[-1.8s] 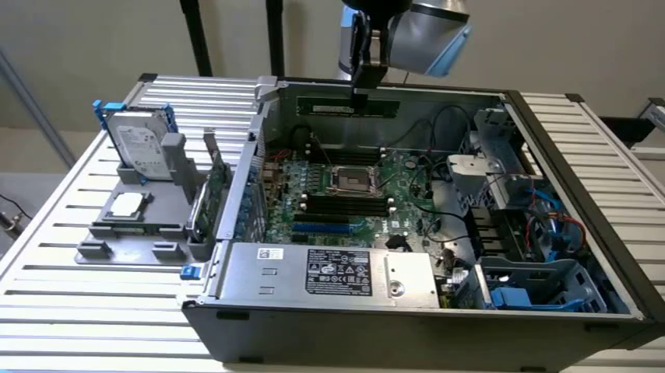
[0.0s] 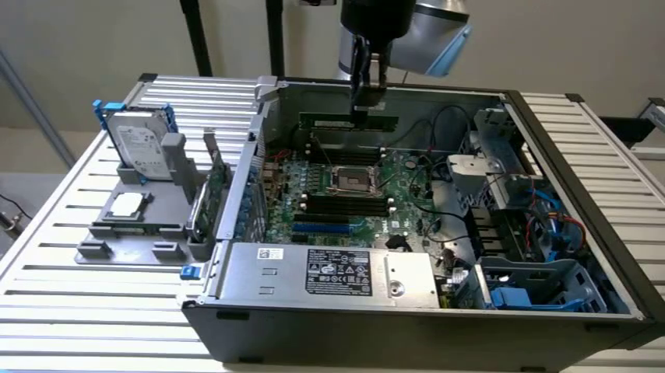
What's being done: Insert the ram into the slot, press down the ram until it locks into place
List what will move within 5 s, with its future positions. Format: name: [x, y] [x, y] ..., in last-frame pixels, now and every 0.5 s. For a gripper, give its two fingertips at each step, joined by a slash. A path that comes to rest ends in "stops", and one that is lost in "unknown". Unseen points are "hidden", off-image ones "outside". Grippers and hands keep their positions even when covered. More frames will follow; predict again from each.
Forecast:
green RAM stick: [348, 122] [349, 127] [349, 133] [350, 138] [351, 142] [351, 147] [351, 152] [351, 156] [351, 160] [351, 165] [351, 169]
gripper: [356, 121]/[356, 122] [357, 126]/[358, 127] [357, 132]/[358, 133] [357, 137]/[358, 138] [358, 141]/[358, 143] [358, 146]/[358, 148] [357, 151]/[357, 153] [356, 156]/[357, 158] [356, 161]/[356, 162] [357, 165]/[357, 166] [357, 169]/[357, 170]

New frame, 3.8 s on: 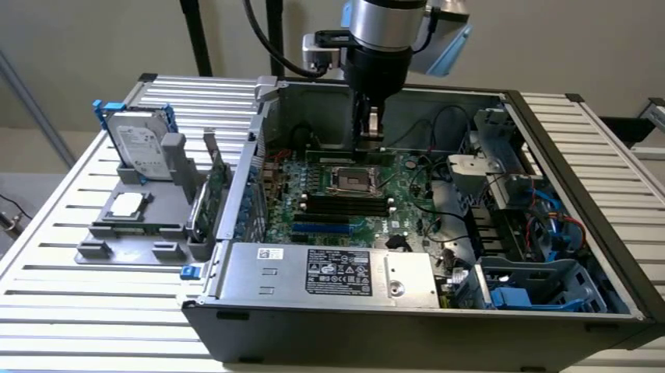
green RAM stick: [351, 159] [351, 163] [351, 168] [351, 171] [351, 175] [351, 180] [350, 184] [349, 189] [349, 191] stops
gripper: [356, 159]/[356, 160] [356, 163]/[356, 165] [357, 167]/[357, 169] [357, 172]/[357, 173] [356, 176]/[356, 177] [355, 181]/[355, 182] [355, 185]/[355, 186] [354, 188]/[355, 189] [354, 191]/[354, 193] stops

